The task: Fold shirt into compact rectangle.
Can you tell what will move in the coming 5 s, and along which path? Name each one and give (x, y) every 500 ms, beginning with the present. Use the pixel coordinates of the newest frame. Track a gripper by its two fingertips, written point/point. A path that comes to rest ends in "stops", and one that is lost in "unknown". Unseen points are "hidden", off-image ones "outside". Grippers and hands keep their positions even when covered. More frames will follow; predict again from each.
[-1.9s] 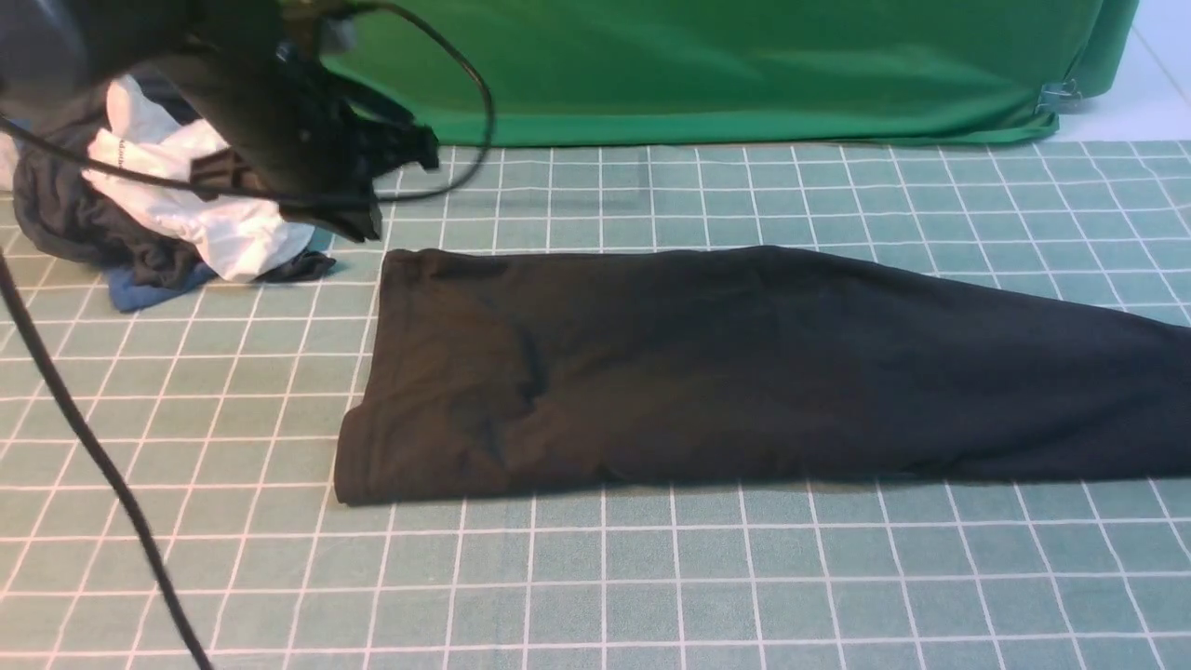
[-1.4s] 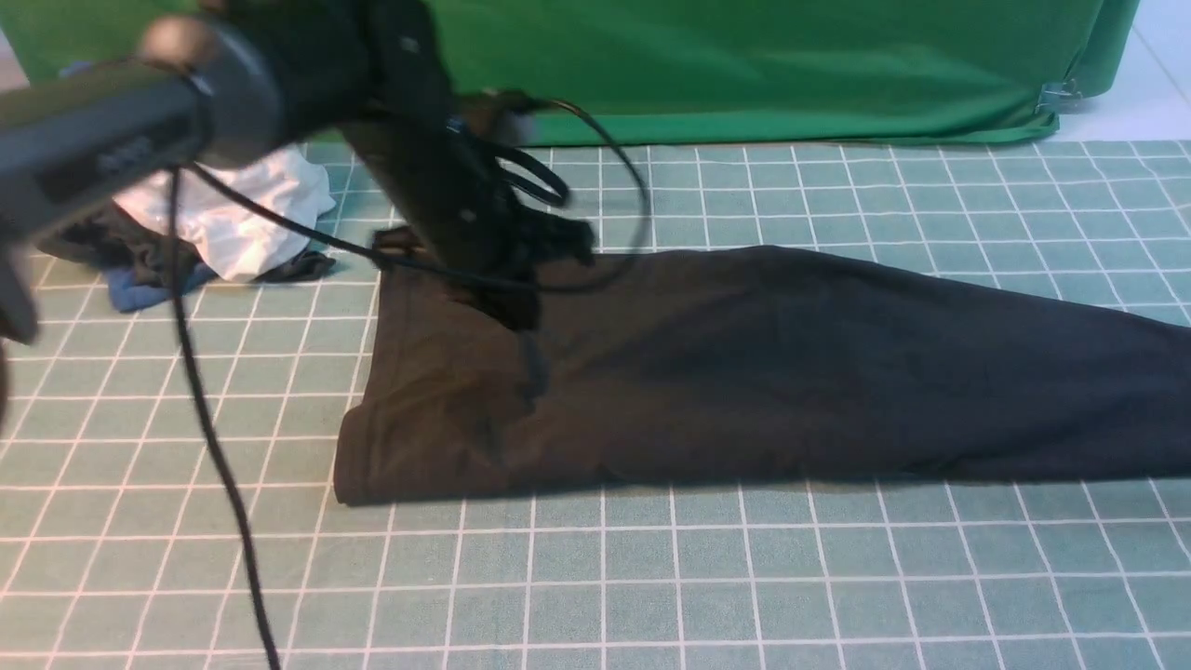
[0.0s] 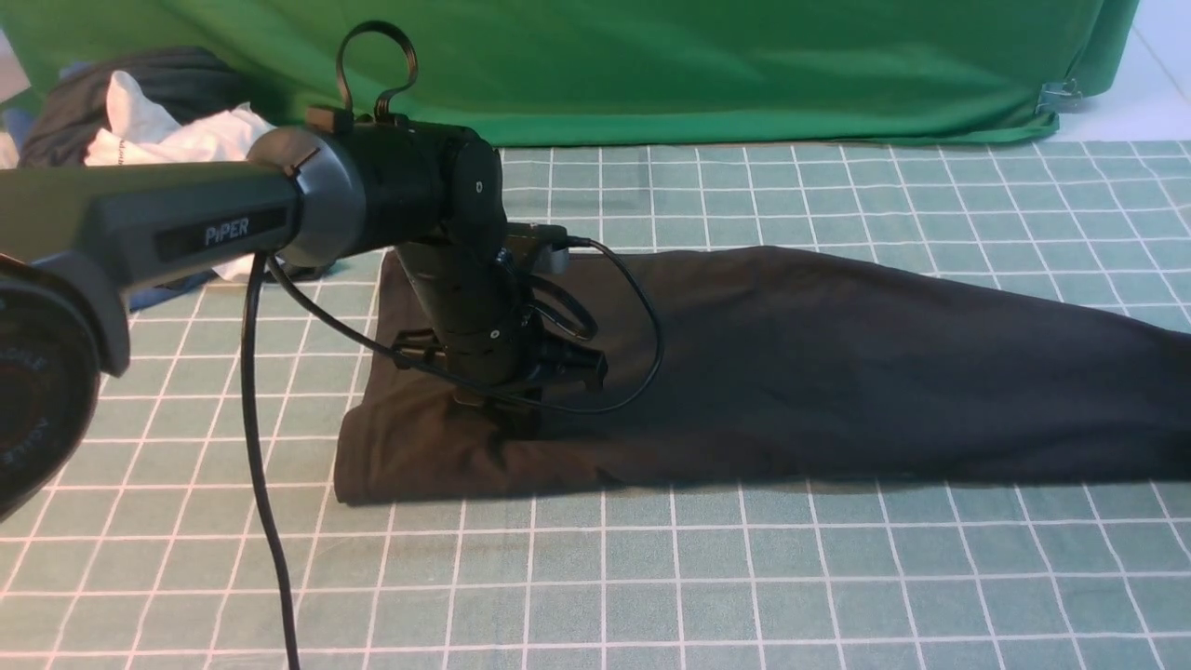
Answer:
dark shirt: (759, 376) (764, 377) (768, 378) (772, 380) (815, 380) (768, 375) (689, 372) (655, 387) stops
robot's left gripper: (530, 432)/(532, 433) (540, 435)/(541, 435) (544, 367)/(546, 367) (513, 250)/(514, 250) (388, 177)/(391, 177) (344, 157)/(347, 158) (358, 163)/(360, 163) (352, 180)/(354, 180) (339, 198)/(342, 199) (464, 316)/(466, 316) (511, 434)/(513, 434)
robot's right gripper: outside outside outside outside outside (1134, 132)/(1142, 133) (686, 186)/(694, 187) (482, 335)/(493, 336) (450, 325)/(515, 323) (839, 209)/(841, 208) (809, 394)/(810, 394)

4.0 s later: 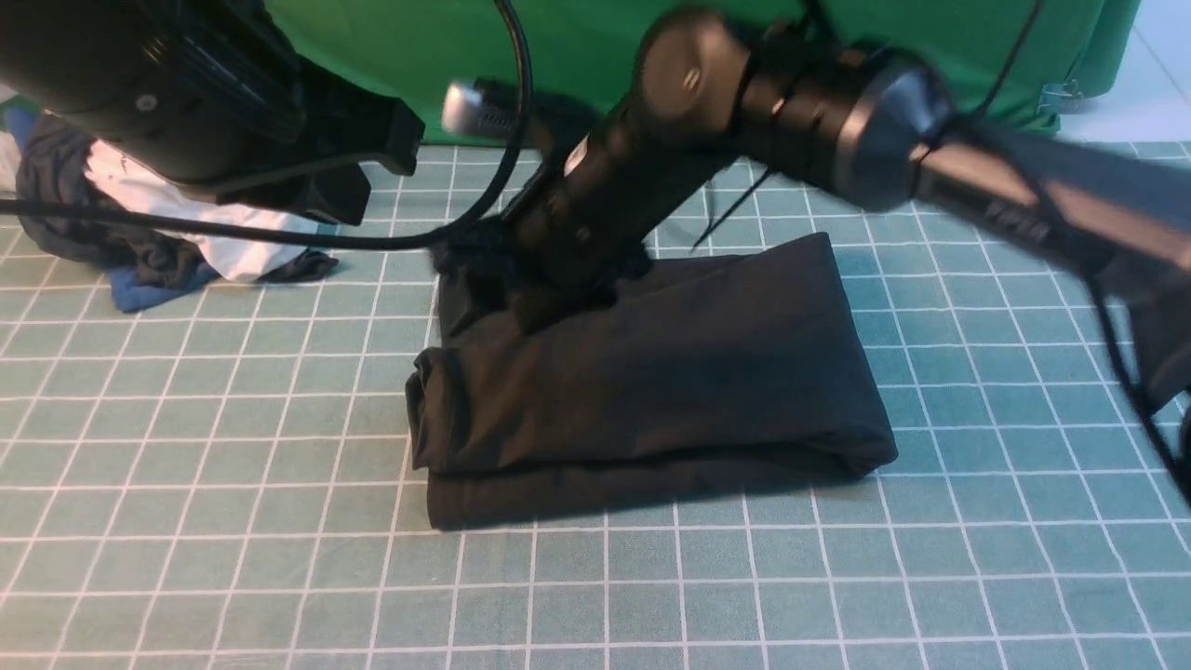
robot's left gripper: (339, 198)/(342, 199) (464, 316)/(466, 316) (511, 434)/(513, 434) (469, 474)/(471, 474) (340, 363)/(342, 364) outside outside outside outside outside (68, 562)/(71, 562)
robot's right gripper: (450, 325)/(515, 323) (839, 209)/(841, 208) (809, 394)/(810, 394) (863, 476)/(864, 475) (928, 331)/(930, 330) outside outside outside outside outside outside

